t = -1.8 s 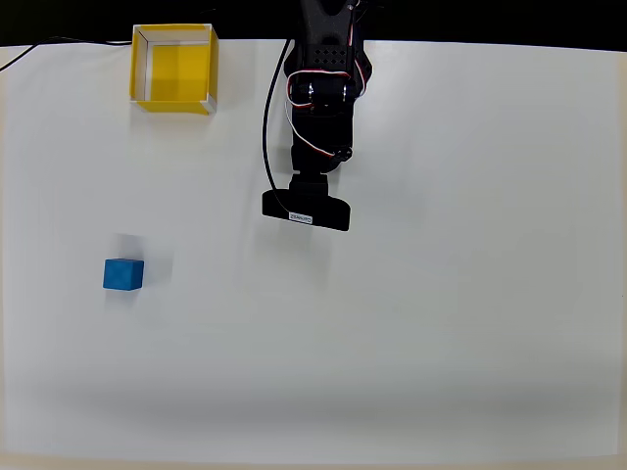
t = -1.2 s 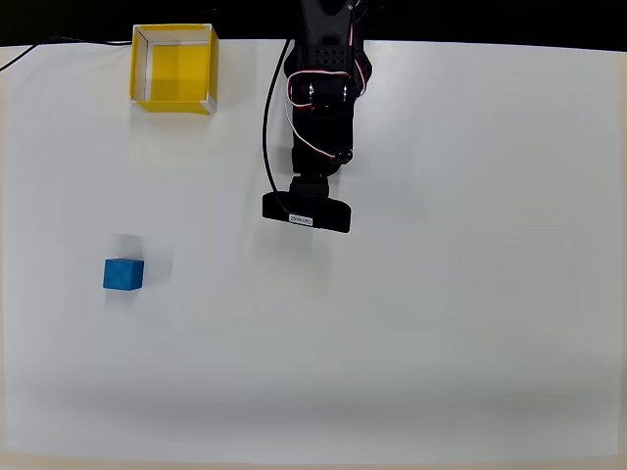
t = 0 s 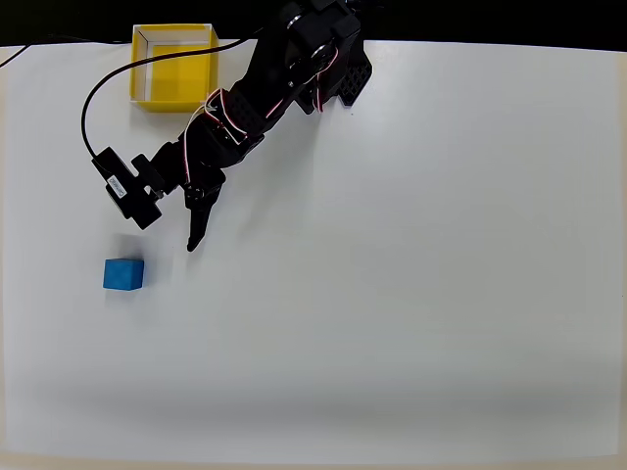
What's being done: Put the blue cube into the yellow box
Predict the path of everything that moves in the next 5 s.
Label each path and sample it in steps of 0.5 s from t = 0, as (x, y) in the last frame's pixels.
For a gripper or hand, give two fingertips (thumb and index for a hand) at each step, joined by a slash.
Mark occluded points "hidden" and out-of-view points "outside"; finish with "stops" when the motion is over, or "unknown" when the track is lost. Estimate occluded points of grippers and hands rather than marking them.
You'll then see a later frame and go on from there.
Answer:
blue cube: (123, 274) (123, 274) (121, 274) (113, 275) (112, 274) (111, 272) (113, 266) (127, 221) (122, 126) (117, 30) (138, 35)
gripper: (149, 211)/(181, 251) (108, 222)/(136, 265) (99, 246)/(127, 287) (88, 265)/(114, 305) (95, 273)/(113, 298) (99, 272)/(113, 292) (100, 265)/(115, 285) (115, 224)/(132, 246) (99, 113)/(104, 140) (124, 25)/(117, 51) (154, 33)/(146, 57)

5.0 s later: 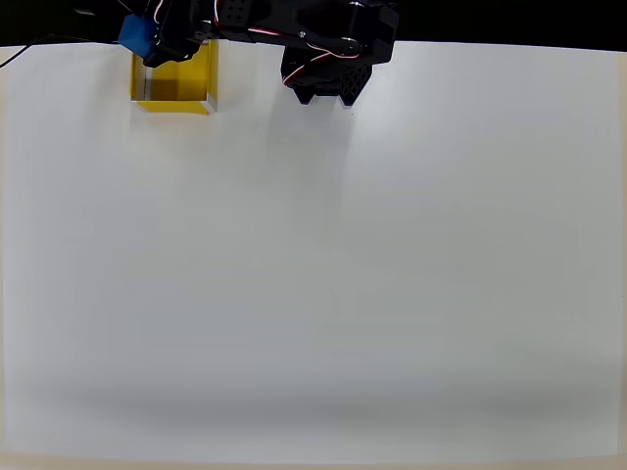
blue cube: (138, 35) (141, 57) (159, 67) (176, 76) (187, 82) stops
gripper: (154, 33)/(146, 57) (156, 52)/(151, 76) (153, 57)/(147, 89) (157, 50)/(152, 77) (159, 61)/(159, 61) (218, 191)/(218, 191) (313, 214)/(313, 214) (315, 180)/(315, 180) (316, 174)/(316, 174) stops

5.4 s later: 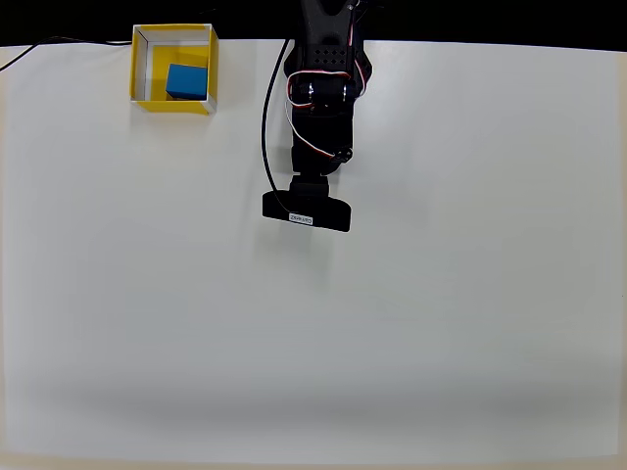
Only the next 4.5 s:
blue cube: (187, 82) (187, 82) (272, 47) (453, 103) (519, 256) (495, 255) stops
hand on the left: outside (160, 27)/(168, 54) (186, 59)/(194, 90) outside outside outside outside outside outside outside
hand on the right: outside outside outside (427, 101)/(456, 134) (506, 250)/(539, 290) outside outside outside outside outside

